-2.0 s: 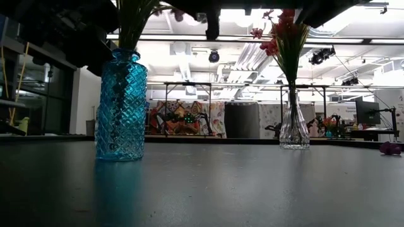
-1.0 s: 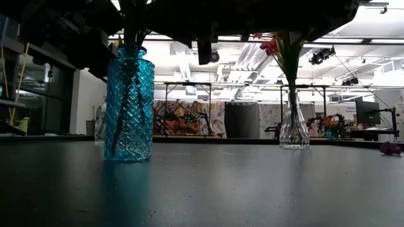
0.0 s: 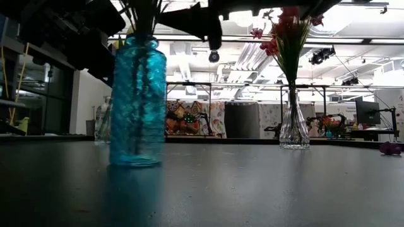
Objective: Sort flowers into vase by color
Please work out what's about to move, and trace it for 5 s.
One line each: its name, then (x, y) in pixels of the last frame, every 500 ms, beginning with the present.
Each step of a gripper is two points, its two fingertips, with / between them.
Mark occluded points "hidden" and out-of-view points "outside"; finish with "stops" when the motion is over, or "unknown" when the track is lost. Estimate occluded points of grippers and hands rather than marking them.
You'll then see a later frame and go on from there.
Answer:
blue textured glass vase: (139, 103) (160, 102) (163, 99) stops
purple flower bunch with green stems: (143, 43) (163, 40) stops
left gripper: (131, 75)/(129, 68) (131, 75)/(129, 68) (127, 72)/(126, 65) (108, 53)/(106, 44) (77, 15)/(72, 9) (108, 23)/(82, 1) (138, 30)/(120, 7) (159, 25)/(144, 13) (162, 25)/(139, 18) (174, 24)/(148, 24) (186, 27)/(155, 26)
right gripper: (142, 16)/(145, 19) (159, 7)/(161, 10) (161, 7)/(163, 10) (159, 12)/(161, 15) stops

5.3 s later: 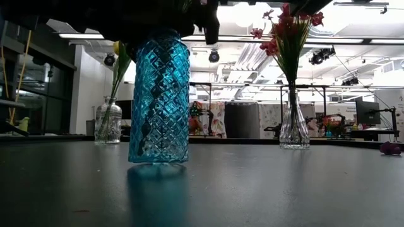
blue textured glass vase: (160, 98) (157, 94) (156, 87) (131, 94) (125, 85) (115, 80) (96, 93) (96, 101) (113, 98) (133, 93) (131, 109)
purple flower bunch with green stems: (163, 39) (160, 34) (156, 29) (140, 35) (135, 29) (130, 26) (122, 34) (122, 41) (130, 40) (138, 38) (136, 50)
left gripper: (193, 29)/(159, 28) (189, 23)/(170, 25) (185, 20)/(169, 21) (166, 30)/(153, 30) (160, 24)/(149, 23) (153, 23)/(145, 20) (143, 37)/(135, 34) (140, 48)/(133, 44) (148, 45)/(141, 43) (158, 40)/(151, 38) (155, 50)/(149, 46)
right gripper: (160, 11)/(162, 14) (157, 2)/(162, 5) (157, 1)/(163, 4) (160, 3)/(167, 9) (170, 17)/(174, 20) (180, 27)/(182, 29) (193, 23)/(194, 25) (192, 11)/(193, 13) outside outside outside

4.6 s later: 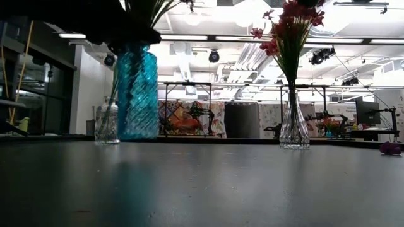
blue textured glass vase: (137, 91) (132, 109) (133, 110) (131, 110) (127, 110) stops
purple flower bunch with green stems: (140, 37) (136, 51) (136, 52) (133, 52) stops
left gripper: (160, 38)/(153, 37) (155, 49)/(148, 46) (155, 44)/(141, 43) (133, 21)/(120, 40) (114, 17)/(118, 37) (103, 28)/(112, 40) (91, 42)/(86, 39) (88, 26)/(82, 25) (98, 43)/(94, 40) (102, 56)/(99, 53) (102, 57)/(100, 54)

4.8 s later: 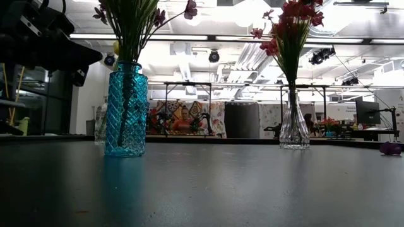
left gripper: (102, 57)/(100, 54) (102, 57)/(100, 54) (102, 57)/(100, 54) (102, 57)/(100, 54) (102, 57)/(100, 54) (102, 57)/(100, 54) (101, 54)/(98, 52) (98, 41)/(95, 38) stops
right gripper: outside outside outside (302, 63)/(304, 61) (301, 74)/(303, 71) (300, 80)/(303, 78) (300, 80)/(303, 78) (315, 65)/(318, 62) (328, 30)/(331, 28) (327, 33)/(330, 30) (327, 33)/(330, 31)

